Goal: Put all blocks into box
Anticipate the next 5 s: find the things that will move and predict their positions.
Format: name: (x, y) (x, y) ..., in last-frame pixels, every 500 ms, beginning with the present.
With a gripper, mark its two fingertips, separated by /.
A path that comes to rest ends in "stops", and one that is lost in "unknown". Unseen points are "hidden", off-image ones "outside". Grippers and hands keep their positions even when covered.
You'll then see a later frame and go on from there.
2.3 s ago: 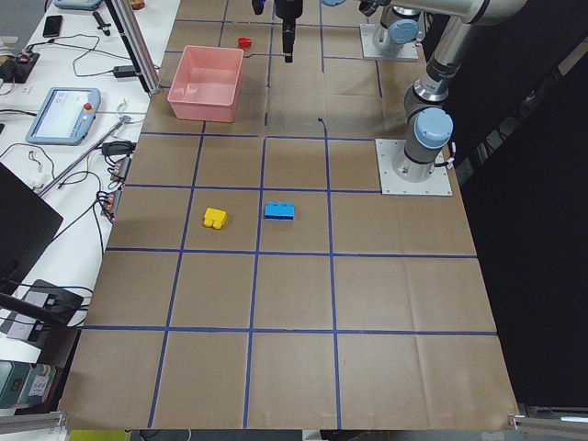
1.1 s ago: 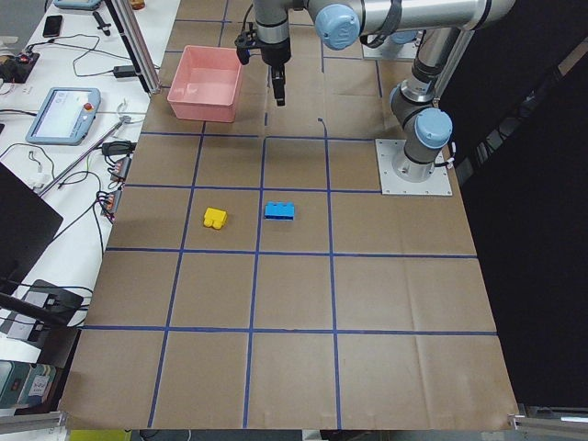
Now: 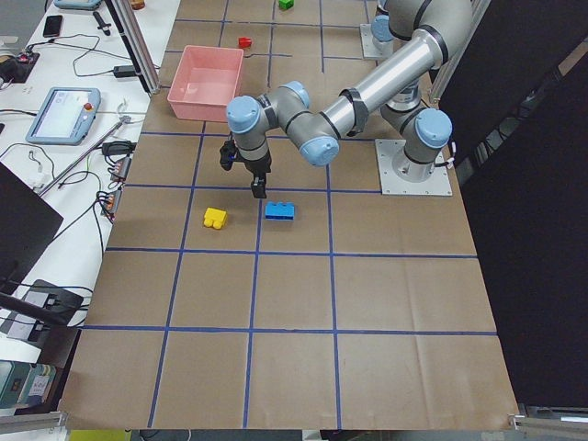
blue block: (279, 211) (279, 211) (280, 213) (264, 185) (246, 153) (228, 122) (217, 97) (212, 84) (216, 89) hidden hidden
robot's left gripper: (264, 197)/(268, 174) (272, 215)/(275, 192) (275, 225)/(278, 204) (275, 221)/(277, 206) (254, 188)/(259, 173) (221, 132)/(231, 120) (207, 94)/(216, 84) (204, 84)/(213, 75) (204, 81)/(216, 69) (196, 96)/(208, 81) (195, 136)/(207, 118)
robot's right gripper: outside outside outside outside outside (280, 3)/outside (281, 7)/outside (282, 7)/(291, 1) (281, 4)/outside outside outside

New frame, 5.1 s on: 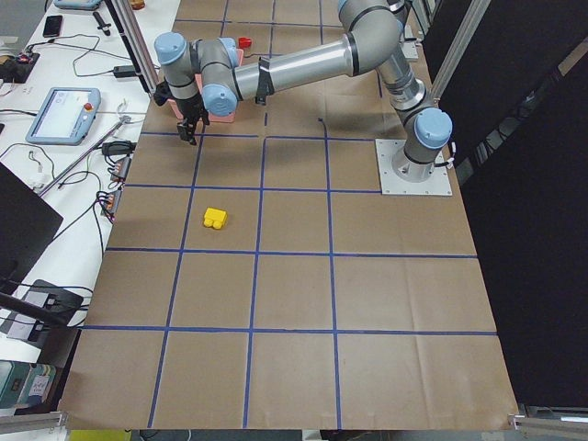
yellow block: (215, 218) (215, 218) (215, 218) (215, 210) (212, 168) (209, 126) hidden hidden hidden hidden hidden
green block: hidden (234, 8) (225, 35) (217, 57) hidden hidden hidden hidden (210, 73) stops
robot's left gripper: (195, 144)/(207, 126) (196, 202)/(207, 181) (205, 228)/(215, 206) (212, 226)/(218, 212) (206, 208)/(213, 194) (201, 139)/(209, 128) (205, 96)/(212, 87) (211, 92)/(218, 83) (214, 87)/(224, 74) (231, 83)/(240, 68) (247, 71)/(255, 56)
robot's right gripper: outside (234, 13)/(237, 7) (223, 50)/(225, 43) (216, 65)/(218, 58) (210, 64)/(212, 55) (213, 49)/(216, 39) (222, 6)/outside (233, 3)/outside (249, 28)/(250, 19) (251, 42)/(248, 31) (250, 49)/(245, 39)

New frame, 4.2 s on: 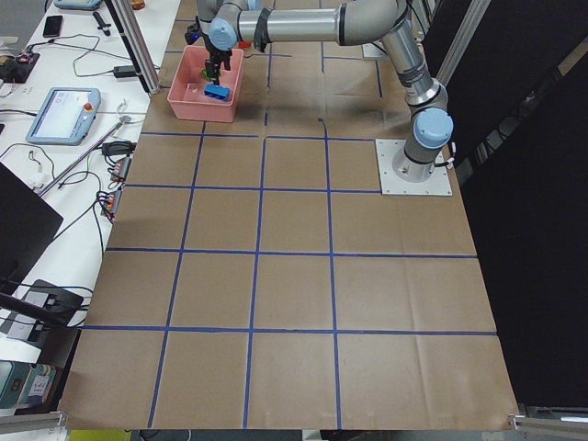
red block: (244, 42) (244, 42) (244, 42) (244, 42) (237, 32) (229, 19) (223, 22) (219, 31) (223, 46) (228, 61) (231, 73)
robot's left gripper: (219, 85)/(229, 72) (239, 79)/(247, 64) (251, 67)/(259, 51) (261, 65)/(268, 49) (264, 63)/(270, 46) stops
robot's right gripper: (252, 35)/(251, 25) (249, 46)/(246, 35) (251, 49)/(246, 39) (252, 48)/(248, 41) (250, 46)/(249, 42) (238, 29)/(237, 25) (226, 13)/(227, 9) (225, 38)/(227, 33) (228, 66)/(230, 60) (226, 67)/(231, 54) (230, 43)/(235, 30)

